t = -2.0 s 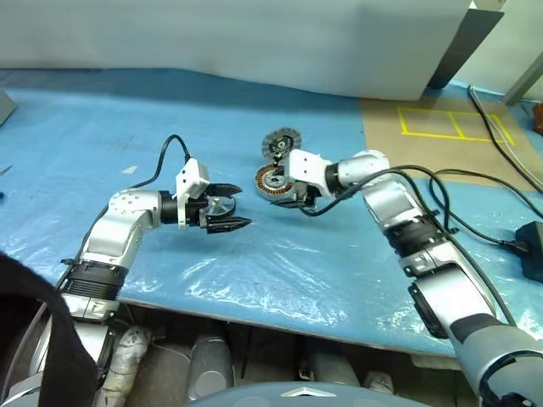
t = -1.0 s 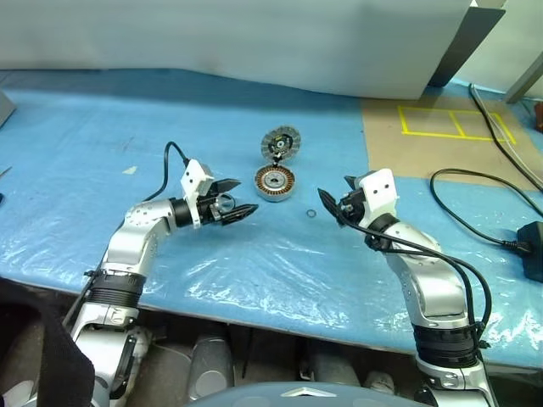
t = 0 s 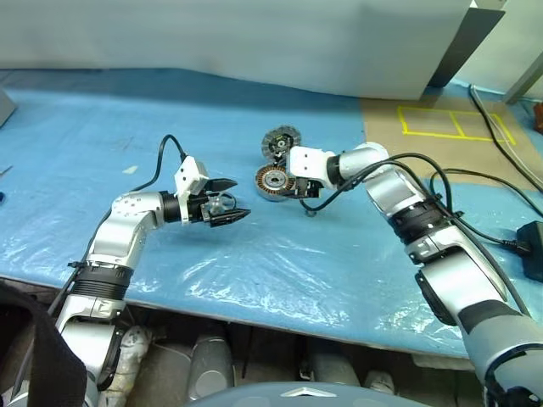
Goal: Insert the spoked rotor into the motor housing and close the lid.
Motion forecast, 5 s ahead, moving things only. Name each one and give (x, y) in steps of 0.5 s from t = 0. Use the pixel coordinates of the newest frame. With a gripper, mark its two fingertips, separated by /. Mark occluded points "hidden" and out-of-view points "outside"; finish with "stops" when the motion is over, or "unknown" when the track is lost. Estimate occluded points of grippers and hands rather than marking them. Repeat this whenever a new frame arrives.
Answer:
motor housing with copper coils: (274, 182) (274, 183) (273, 183) (268, 226) (266, 231) stops
round metal motor lid: (281, 143) (280, 144) (278, 145) (271, 182) (267, 190) stops
left gripper: (238, 183)/(251, 211) (238, 186)/(251, 214) (239, 189)/(253, 217) (242, 198)/(254, 226) stops
right gripper: (277, 194)/(281, 168) (276, 198)/(276, 175) (278, 199)/(276, 181) (277, 245)/(271, 224) (273, 261)/(266, 229) (300, 241)/(300, 211) (296, 231)/(311, 211) (302, 222)/(318, 209) (314, 218)/(333, 205) (297, 215)/(316, 202) (305, 210)/(311, 206)

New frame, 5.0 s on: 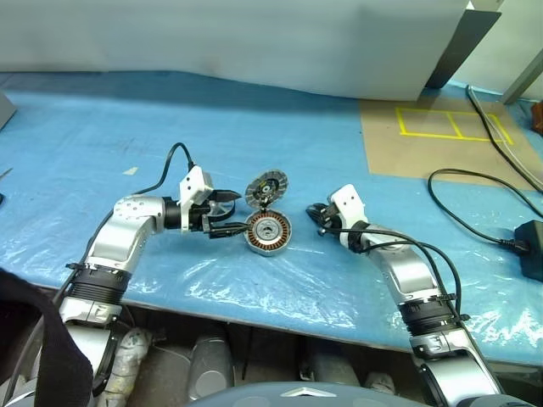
small dark ring washer: (311, 209) (291, 216) (265, 226) stops
left gripper: (243, 196)/(252, 226) (242, 205)/(250, 236) (241, 216)/(247, 250) (242, 220)/(247, 255) (243, 220)/(248, 256) (243, 220)/(248, 254) (241, 219)/(247, 254) (241, 219)/(247, 254) (241, 218)/(247, 253) (237, 211)/(244, 245) (220, 175)/(232, 204)
right gripper: (305, 210)/(311, 206) (286, 218)/(290, 213) (262, 227)/(265, 222) (261, 231)/(264, 224) (261, 231)/(264, 224) (262, 230)/(264, 223) (263, 231)/(265, 223) (261, 234)/(264, 221) (260, 233)/(264, 219) (259, 225)/(261, 222) (263, 227)/(264, 224)

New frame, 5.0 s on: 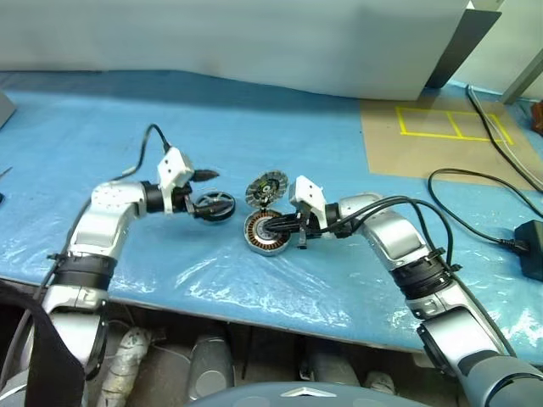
motor housing with copper coils: (266, 233) (271, 232) (274, 233) stops
round metal motor lid: (266, 189) (271, 189) (277, 188) (278, 188) (279, 189) (281, 189) (281, 189) (273, 190) stops
small dark ring washer: (266, 230) (271, 229) (274, 228) (276, 228) (277, 228) (279, 228) (280, 229) (277, 231) (274, 231) hidden hidden
spoked rotor: (217, 206) (220, 206) (223, 205) (224, 205) (224, 209) (226, 213) (229, 215) (240, 215) (262, 215) (266, 218) (269, 220)
left gripper: (220, 175)/(232, 204) (213, 176)/(213, 207) (223, 187)/(219, 208) (226, 192)/(222, 211) (226, 197)/(223, 216) (228, 203)/(225, 219) (229, 205)/(228, 219) (238, 204)/(237, 220) (260, 206)/(259, 221) (264, 208)/(262, 223) (268, 211)/(266, 225)
right gripper: (263, 227)/(264, 224) (274, 231)/(275, 227) (282, 232)/(283, 229) (283, 232)/(283, 229) (284, 231)/(285, 227) (287, 229)/(288, 226) (296, 227)/(296, 224) (308, 228)/(309, 225) (310, 229)/(311, 225) (311, 231)/(312, 228) (312, 234)/(313, 230)

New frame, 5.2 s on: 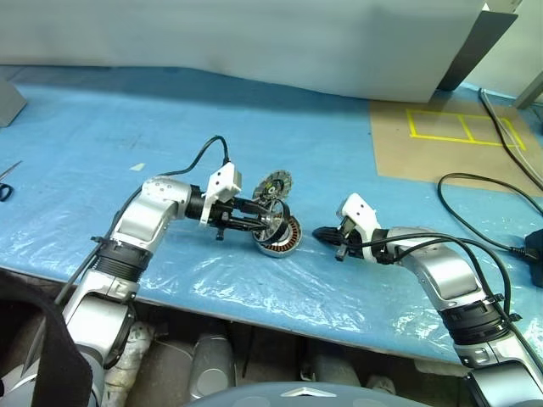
round metal motor lid: (272, 190) (264, 188) (274, 189) (281, 190) (283, 190) (283, 190) (284, 191) (287, 197) (289, 212) (291, 226) (291, 232)
spoked rotor: (271, 221) (269, 225) (276, 230) (277, 231) (277, 231) (277, 231) (278, 232) (280, 233) stops
left gripper: (270, 212)/(267, 226) (268, 217)/(266, 231) (265, 210)/(261, 234) (264, 201)/(263, 231) (255, 196)/(257, 226) (246, 188)/(253, 215) (256, 169)/(262, 186) (269, 167)/(271, 171) (276, 195)/(276, 199) (282, 224)/(281, 228) (275, 229)/(274, 233)
right gripper: (312, 235)/(313, 231) (314, 235)/(314, 231) (313, 235)/(314, 231) (307, 226)/(308, 223) (286, 222)/(286, 218) (270, 219)/(271, 216) (285, 221)/(286, 218) (304, 231)/(305, 228) (309, 236)/(310, 232) (314, 240)/(315, 237) (311, 238)/(315, 227)

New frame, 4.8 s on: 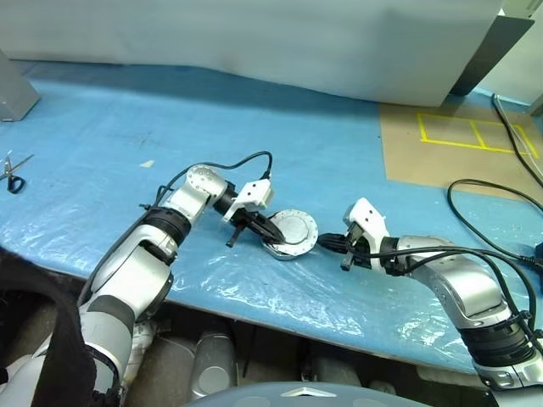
motor housing with copper coils: (284, 237) (282, 237) (280, 236) (278, 236) (278, 236) (274, 231) (269, 225) (264, 220) (258, 214) (256, 212) (253, 211)
round metal motor lid: (292, 232) (290, 231) (289, 230) (288, 229) (287, 229) (276, 225) (270, 219) (265, 214) (259, 209) (257, 208) (254, 207)
spoked rotor: (283, 234) (282, 233) (280, 233) (278, 232) (278, 232) (274, 227) hidden hidden hidden hidden hidden
left gripper: (284, 237)/(283, 242) (262, 215)/(262, 219) (251, 204)/(252, 207) stops
right gripper: (316, 241)/(316, 237) (303, 233)/(313, 211) (287, 234)/(301, 201) (281, 240)/(291, 208) (278, 243)/(288, 210) (270, 232)/(278, 207) (263, 227)/(274, 203) (256, 221)/(269, 198) (250, 216)/(264, 194) (247, 214)/(261, 192) (244, 214)/(258, 193)

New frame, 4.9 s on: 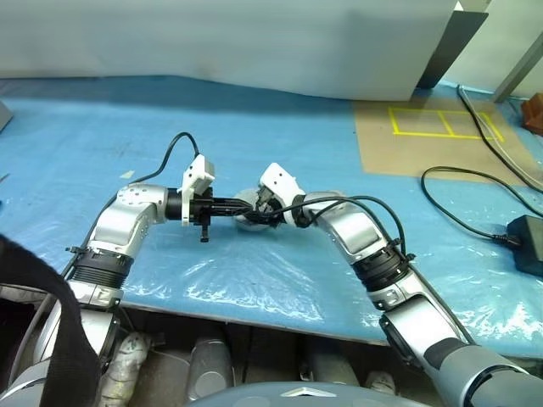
motor housing with copper coils: (253, 211) (255, 212) (257, 213) (259, 213) (260, 213) (259, 212) (259, 211) (258, 203) (257, 190) (256, 168) (251, 158)
round metal motor lid: (254, 207) (256, 207) (258, 208) (259, 208) (260, 208) (260, 207) (260, 206) (259, 198) (257, 187) (255, 164) (250, 154)
left gripper: (253, 206)/(254, 209) (242, 206)/(242, 209) (243, 205)/(243, 209) (244, 205)/(244, 208) (246, 204)/(246, 208) (245, 204)/(245, 207) (244, 204)/(244, 207) (232, 194)/(232, 198) (216, 179)/(216, 182) (202, 166)/(202, 169) (220, 161)/(220, 165)
right gripper: (243, 214)/(258, 192) (245, 215)/(260, 194) (247, 218)/(264, 195) (249, 220)/(267, 195) (255, 220)/(270, 195) (259, 215)/(269, 206) (263, 211)/(268, 216) (268, 202)/(272, 210) (270, 192)/(273, 200) (271, 172)/(275, 181) (267, 162)/(271, 172)

